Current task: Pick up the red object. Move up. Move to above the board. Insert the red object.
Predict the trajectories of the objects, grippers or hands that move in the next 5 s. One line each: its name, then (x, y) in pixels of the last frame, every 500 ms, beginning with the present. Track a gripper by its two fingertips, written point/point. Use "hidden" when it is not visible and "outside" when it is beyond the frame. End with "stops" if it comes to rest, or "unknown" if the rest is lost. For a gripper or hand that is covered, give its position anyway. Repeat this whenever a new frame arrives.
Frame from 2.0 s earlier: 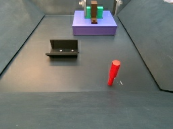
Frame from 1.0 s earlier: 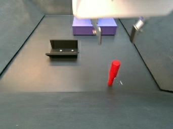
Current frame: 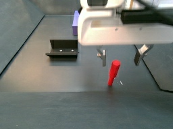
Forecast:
red hexagonal peg: (114, 72) (114, 72) (114, 72) (116, 72) (119, 72) (120, 72) (121, 69) (130, 47) hidden hidden hidden
gripper: (104, 63)/(134, 63) (103, 72)/(131, 72) (103, 72)/(131, 73) (110, 71)/(123, 72) (111, 71)/(124, 71) (113, 71)/(125, 71) (113, 70)/(126, 71) (116, 54)/(132, 54) outside outside outside

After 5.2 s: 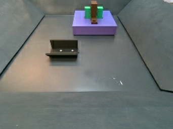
red hexagonal peg: hidden hidden hidden hidden hidden (95, 7) (95, 9) (95, 12) (94, 14) (94, 17) (94, 19)
gripper: outside outside outside outside outside (91, 4)/(98, 4) (91, 7)/(99, 7) (91, 9)/(98, 9) (90, 12)/(98, 12) (91, 14)/(98, 14) (90, 17)/(97, 18)

